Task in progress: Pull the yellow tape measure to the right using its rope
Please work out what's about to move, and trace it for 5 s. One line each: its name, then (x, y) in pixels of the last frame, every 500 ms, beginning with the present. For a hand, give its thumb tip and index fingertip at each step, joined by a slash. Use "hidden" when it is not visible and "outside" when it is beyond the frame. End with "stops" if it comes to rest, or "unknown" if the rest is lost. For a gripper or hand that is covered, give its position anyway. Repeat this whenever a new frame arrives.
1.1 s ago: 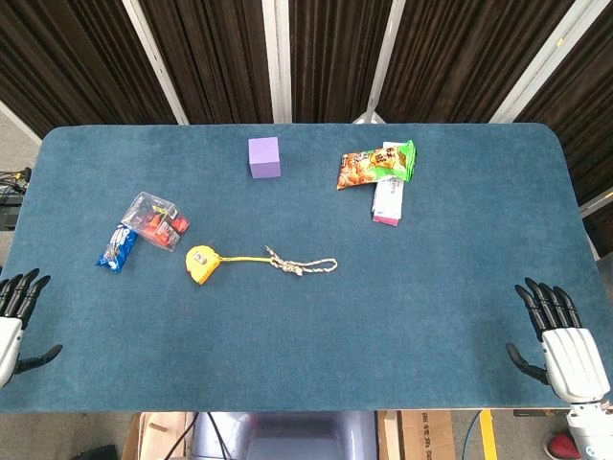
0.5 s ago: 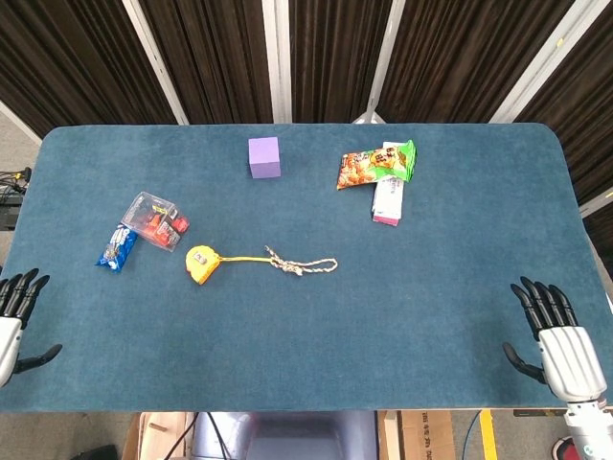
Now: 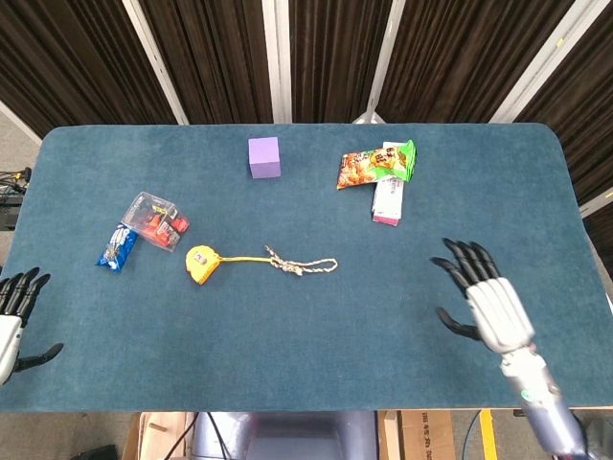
yellow tape measure with rope: (202, 264) (202, 264) (202, 264) (202, 264) (202, 264) (202, 264) (202, 264) (207, 264) (237, 266) (271, 267) (312, 268)
right robot hand: (439, 309)/(432, 260) (342, 294)/(334, 271) (326, 283)/(321, 265) (334, 276)/(333, 266) (329, 272)/(330, 266) (325, 273)/(326, 266) (324, 273)/(326, 267) (336, 267)/(338, 260) (368, 259)/(369, 252) (400, 253)/(402, 246) (444, 242)/(447, 235)

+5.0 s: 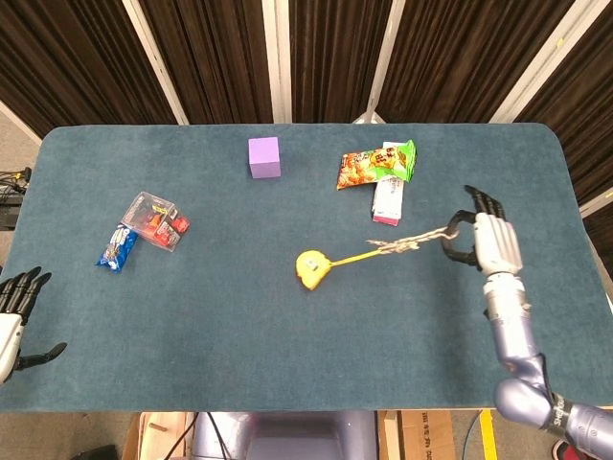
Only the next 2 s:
yellow tape measure with rope: (312, 268) (378, 265) (430, 262) (450, 261) (450, 261)
right robot hand: (444, 242)/(447, 235) (511, 234)/(515, 226) (563, 225)/(571, 213) (562, 239)/(577, 206) (536, 262)/(561, 207)

